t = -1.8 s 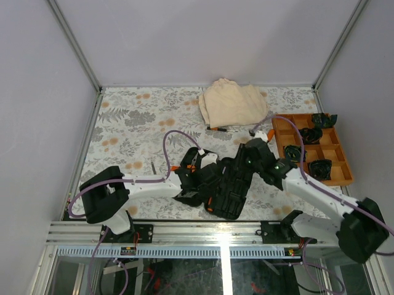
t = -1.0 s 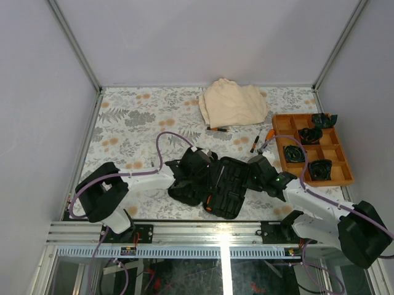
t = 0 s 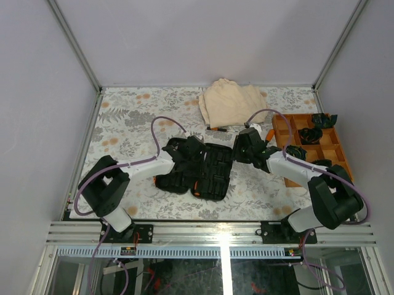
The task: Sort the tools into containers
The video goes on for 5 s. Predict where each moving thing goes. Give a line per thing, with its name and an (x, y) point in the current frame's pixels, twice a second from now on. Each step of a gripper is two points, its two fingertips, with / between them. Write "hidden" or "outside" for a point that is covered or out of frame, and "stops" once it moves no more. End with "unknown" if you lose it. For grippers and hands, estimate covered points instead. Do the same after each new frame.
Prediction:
robot's left gripper: (197, 174)/(202, 174) (191, 173)/(196, 173) (196, 175)/(199, 176) (203, 179)/(205, 179) (204, 179)/(205, 179) (204, 179)/(206, 179) (204, 178)/(206, 178) (203, 175)/(209, 176) (196, 153)/(202, 153) (165, 156)/(172, 155) (144, 165)/(155, 161)
robot's right gripper: (231, 155)/(237, 156) (227, 152)/(233, 153) (220, 155)/(224, 156) (210, 154)/(213, 155) (210, 156)/(211, 156) (210, 157)/(210, 157) (209, 156)/(211, 156) (222, 137)/(228, 138) (240, 162)/(249, 163) (243, 170)/(252, 171) (241, 172)/(251, 173)

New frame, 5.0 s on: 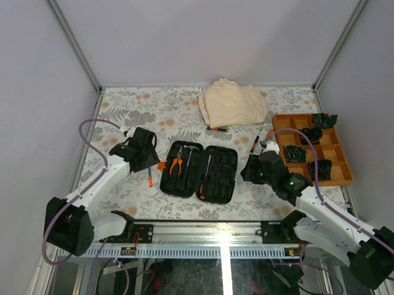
orange and grey utility knife: (150, 176) (150, 176) (148, 176) (150, 176) (159, 169) (177, 172) (182, 176) (183, 177) stops
robot's left gripper: (143, 166)/(154, 161) (141, 182)/(150, 177) (147, 179)/(151, 177) (149, 177)/(151, 176) (149, 172)/(151, 171) (173, 166)/(175, 165) (184, 168)/(187, 168) (180, 170)/(187, 171) (183, 171)/(189, 173) (185, 169)/(191, 170) (185, 168)/(188, 169)

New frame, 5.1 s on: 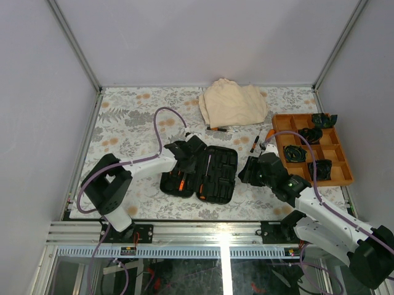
orange and grey utility knife: (183, 179) (191, 173) stops
robot's left gripper: (186, 168)/(188, 168) (194, 161)/(195, 161) (191, 161)/(193, 161) (192, 162)/(194, 162) (192, 162)/(195, 162) (191, 162)/(195, 162) (190, 164)/(193, 164) (192, 164)/(193, 164) stops

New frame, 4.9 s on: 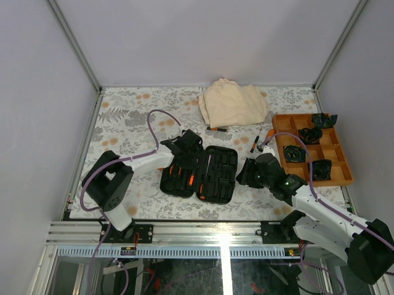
robot's left gripper: (193, 167)/(193, 167) (193, 167)/(193, 167) (189, 161)/(194, 161) (169, 165)/(174, 164) (166, 172)/(172, 170) (171, 177)/(177, 176) (181, 165)/(185, 165) (189, 166)/(191, 166) (192, 164)/(193, 164) (193, 164)/(193, 164) (193, 154)/(198, 154)
robot's right gripper: (236, 178)/(245, 179) (237, 178)/(245, 179) (239, 177)/(248, 179) (238, 178)/(247, 179) (232, 183)/(240, 184) (232, 176)/(234, 176) (232, 171)/(235, 170) (233, 170)/(235, 170) (233, 170)/(235, 170) (233, 171)/(235, 170) (232, 164)/(236, 164)

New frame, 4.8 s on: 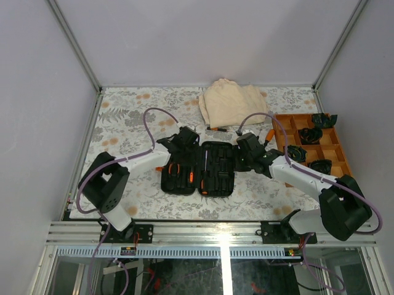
robot's left gripper: (192, 163)/(194, 163) (187, 146)/(192, 145) (162, 162)/(169, 160) (157, 154)/(165, 152) (153, 152)/(161, 151) (148, 152)/(159, 150) (147, 152)/(158, 150) (148, 155)/(160, 153) stops
robot's right gripper: (232, 167)/(235, 166) (235, 163)/(240, 163) (231, 174)/(238, 174) (231, 175)/(232, 175) (226, 167)/(228, 166) (224, 162)/(231, 159) (241, 149)/(252, 146) (259, 145)/(271, 147) (263, 143)/(273, 147) (262, 142)/(272, 146) (266, 141)/(269, 142)

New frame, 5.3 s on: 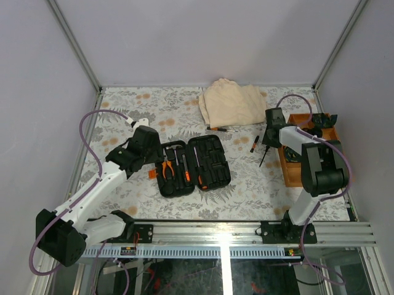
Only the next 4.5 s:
large orange-handled screwdriver: (267, 149) (254, 148) (222, 157) (200, 167) (194, 168) (190, 168) (189, 168) (191, 167) (199, 161) (206, 156)
robot's left gripper: (148, 156)/(160, 153) (149, 156)/(162, 153) (165, 151)/(178, 147) (177, 147)/(188, 142) (182, 147)/(186, 145) (183, 147)/(186, 146) (183, 148)/(186, 147) (181, 149)/(188, 146) (174, 146)/(186, 142) (152, 150)/(167, 148)
robot's right gripper: (268, 143)/(271, 144) (257, 139)/(260, 140) (217, 154)/(219, 154) (189, 165)/(191, 164) (184, 160)/(186, 159) (182, 158)/(188, 154) (181, 154)/(185, 152) (182, 154)/(185, 153) (199, 151)/(203, 150) (203, 143)/(207, 142)

